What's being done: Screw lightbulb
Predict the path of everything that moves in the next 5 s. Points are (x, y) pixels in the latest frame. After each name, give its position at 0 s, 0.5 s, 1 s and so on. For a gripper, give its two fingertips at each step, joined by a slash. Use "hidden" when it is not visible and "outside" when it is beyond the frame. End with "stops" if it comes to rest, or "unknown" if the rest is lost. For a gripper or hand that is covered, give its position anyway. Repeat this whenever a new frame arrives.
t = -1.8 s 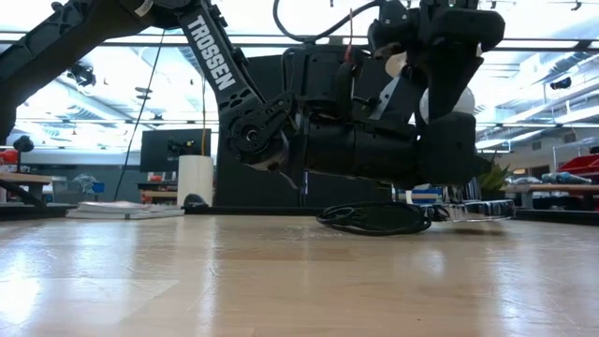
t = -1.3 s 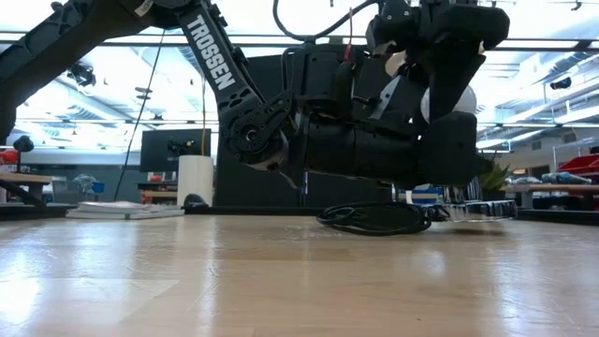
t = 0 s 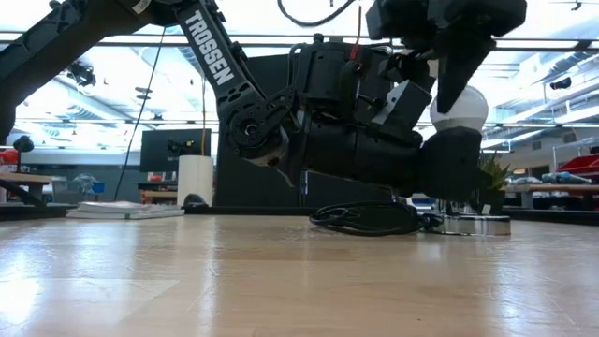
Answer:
white light bulb: (459, 130) (459, 129) (451, 125) (446, 124) (443, 126) (441, 125) (440, 124) (440, 124) (443, 122) (443, 120) (438, 124)
chrome lamp base with black cord: (464, 202) (467, 203) (459, 199) (453, 198) (449, 200) (447, 201) (445, 201) stops
robot's left gripper: (468, 179)/(490, 181) (462, 184)/(493, 187) (452, 173)/(482, 177) (442, 181)/(470, 185) (438, 181)/(466, 187) (436, 181)/(464, 187) (433, 184)/(462, 191) (432, 185)/(462, 191) stops
robot's right gripper: (442, 109)/(411, 120) (465, 105)/(427, 117) (466, 102)/(428, 114) (454, 97)/(419, 109) (442, 107)/(409, 117) (449, 118)/(417, 128) (434, 116)/(407, 125) (444, 119)/(417, 128) (464, 120)/(429, 130) (473, 127)/(430, 135) (459, 134)/(423, 137)

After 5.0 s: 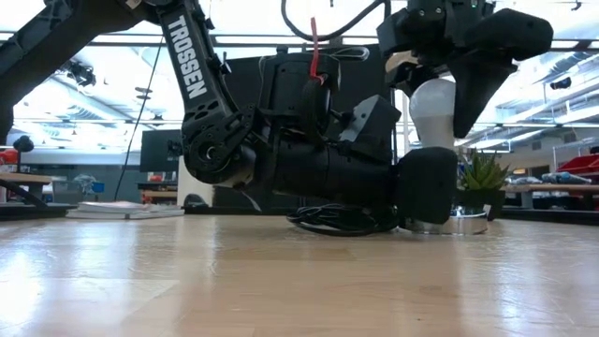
robot's right gripper: (459, 134)/(423, 137) (450, 137)/(412, 139) (445, 139)/(404, 142) (441, 146)/(399, 147) (444, 147)/(398, 146) (456, 149)/(407, 148) (455, 150)/(410, 149) (443, 148)/(416, 152) (432, 146)/(416, 152) (438, 148)/(436, 153) (411, 146)/(402, 151)

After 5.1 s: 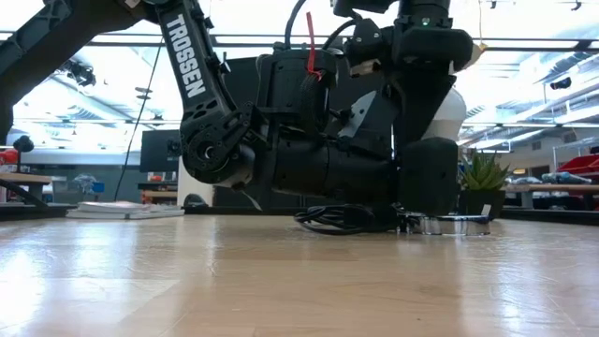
robot's right gripper: (409, 145)/(399, 151) (414, 102)/(402, 115) (433, 103)/(412, 108) (436, 104)/(414, 109) (439, 117)/(414, 121) (449, 152)/(420, 152) (440, 143)/(412, 145) (440, 142)/(415, 146) (456, 141)/(432, 144) (459, 138)/(430, 143) (443, 139)/(416, 144)

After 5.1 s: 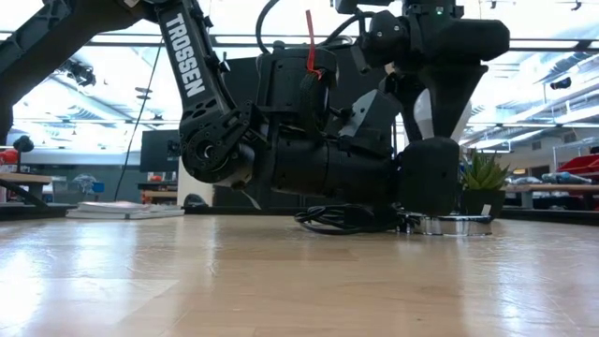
robot's right gripper: (442, 140)/(415, 144) (450, 151)/(426, 154) (439, 152)/(431, 154) (415, 154)/(437, 156) (417, 146)/(431, 149) (446, 134)/(419, 141) (455, 133)/(410, 139) (445, 139)/(417, 143) (433, 141)/(440, 143) (438, 143)/(436, 147) (464, 141)/(416, 145)

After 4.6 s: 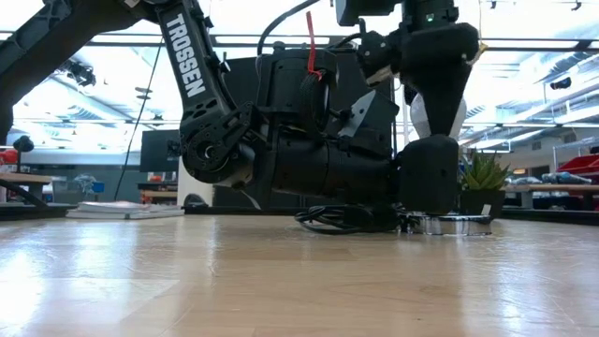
robot's right gripper: (441, 142)/(434, 147) (465, 140)/(414, 144) (457, 140)/(422, 143) (434, 140)/(440, 142) (443, 140)/(431, 143) (451, 143)/(423, 144) (442, 141)/(413, 144) (452, 148)/(419, 153) (435, 156)/(413, 159) (426, 158)/(432, 159) (419, 136)/(421, 141)

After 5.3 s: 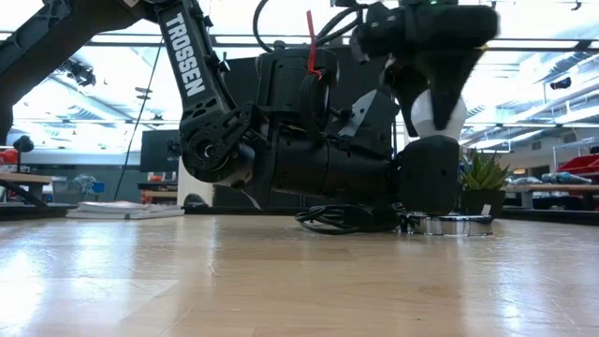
robot's right gripper: (441, 126)/(414, 134) (458, 128)/(400, 131) (465, 142)/(405, 145) (453, 143)/(409, 146) (451, 141)/(418, 145) (443, 147)/(425, 150) (432, 149)/(434, 151) (429, 151)/(431, 152) (463, 150)/(423, 151) (470, 149)/(422, 151) (463, 149)/(418, 150)

